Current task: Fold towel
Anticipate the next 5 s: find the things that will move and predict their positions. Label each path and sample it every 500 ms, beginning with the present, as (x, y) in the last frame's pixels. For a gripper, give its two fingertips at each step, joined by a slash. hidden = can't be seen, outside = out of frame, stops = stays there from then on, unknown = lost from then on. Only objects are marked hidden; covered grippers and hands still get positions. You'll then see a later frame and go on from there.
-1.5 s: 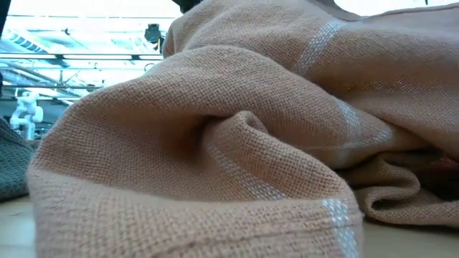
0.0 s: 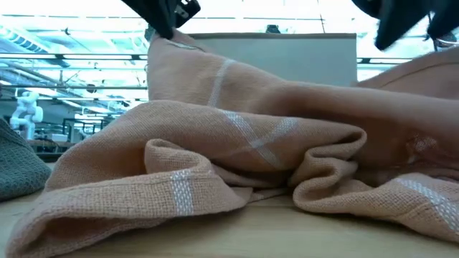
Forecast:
pink towel with white stripes: (258, 147) (256, 147) (255, 147) (251, 145) (251, 145) (248, 147) (247, 147) (249, 146) (257, 135) (260, 113) (247, 102)
robot's left gripper: (170, 40)/(170, 40) (156, 51)/(155, 51) (144, 43)/(143, 43) (125, 39)/(124, 39) (122, 38)/(121, 38) (129, 39)/(128, 38) (122, 43)/(121, 43) (129, 46)/(127, 46) (171, 34)/(170, 34) outside outside
robot's right gripper: (430, 38)/(382, 49) outside outside outside outside outside outside outside (412, 17)/(412, 17) outside outside

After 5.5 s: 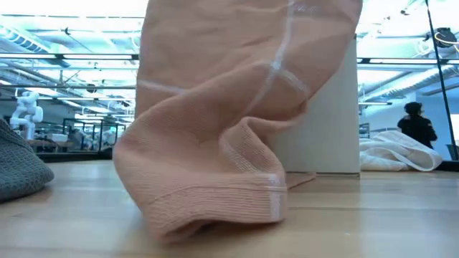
pink towel with white stripes: (233, 90) (194, 92) (154, 94) (115, 97) (87, 104) (73, 110) stops
robot's right gripper: outside outside outside outside outside outside/(214, 8) (199, 84)/(186, 90) (196, 56)/(181, 67) outside outside outside

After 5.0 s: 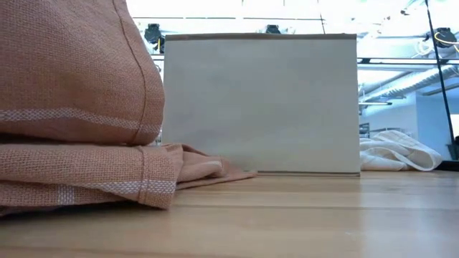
pink towel with white stripes: (72, 111) (72, 113) (70, 118) (70, 120) (87, 115) (121, 121) (148, 113) (179, 99) (271, 108) (284, 110) (233, 125)
white cardboard box: (260, 105) (260, 105) (260, 105) (260, 105) (262, 105) (275, 109) (281, 111) stops
robot's right gripper: outside outside (152, 122)/(152, 129) (134, 137)/(140, 138) (164, 160)/(164, 160) (252, 113)/(252, 113) (259, 121)/(259, 121) outside outside outside outside

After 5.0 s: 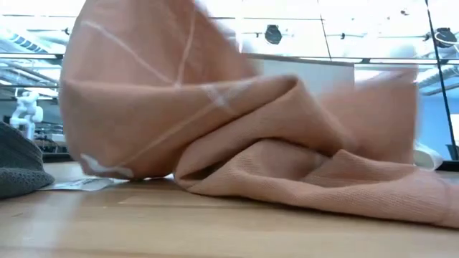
pink towel with white stripes: (233, 125) (207, 136) (199, 135) (192, 132) (192, 129) (224, 113) (262, 84) (280, 93) (295, 94) (288, 105) (284, 117)
robot's left gripper: outside outside outside outside outside outside outside outside outside outside (172, 15)/(172, 15)
robot's right gripper: outside (456, 8)/(409, 27) (420, 116)/(370, 110) (354, 178)/(338, 157) (345, 165)/(345, 164) (365, 38)/(365, 38) outside outside outside outside outside

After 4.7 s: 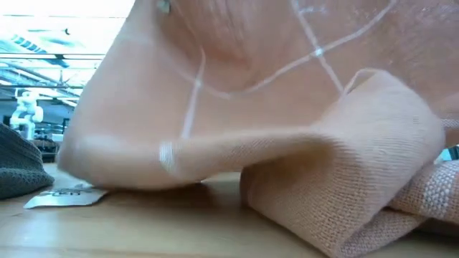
pink towel with white stripes: (283, 111) (285, 121) (286, 132) (282, 147) (283, 163) (290, 173) (290, 173) (290, 173) (291, 172) (293, 171) (308, 148)
robot's left gripper: outside (180, 24)/(180, 24) (179, 55)/(178, 55) (174, 68)/(174, 68) (155, 115)/(154, 115) (160, 109)/(159, 110) (147, 79)/(136, 71) (123, 89)/(96, 76) (118, 116)/(75, 113) (115, 154)/(59, 156) (166, 134)/(132, 141)
robot's right gripper: outside outside outside (291, 42)/(291, 42) (334, 100)/(334, 100) (354, 81)/(344, 83) outside/(360, 8) outside outside outside outside

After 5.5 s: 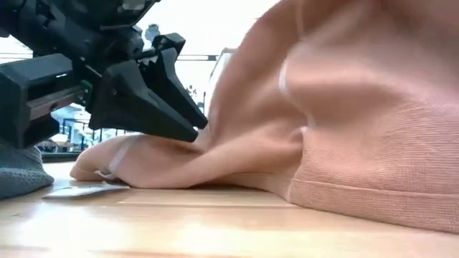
pink towel with white stripes: (323, 125) (323, 132) (323, 138) (321, 143) (311, 141) (298, 140) (285, 139) (279, 136) (274, 133) (269, 140) (255, 147)
robot's left gripper: (206, 125)/(196, 138) (214, 136)/(205, 147) (231, 105)/(223, 112) (213, 65)/(187, 62) (220, 51)/(195, 45) (226, 43)/(203, 36) (231, 68)/(215, 69) (240, 64)/(231, 65) (223, 45)/(223, 45) outside (164, 0)/(164, 0)
robot's right gripper: outside (429, 32)/(395, 46) outside outside outside (264, 75)/(264, 75) (235, 43)/(235, 43) (232, 36)/(232, 36) (298, 65)/(288, 71) outside/(408, 97) outside

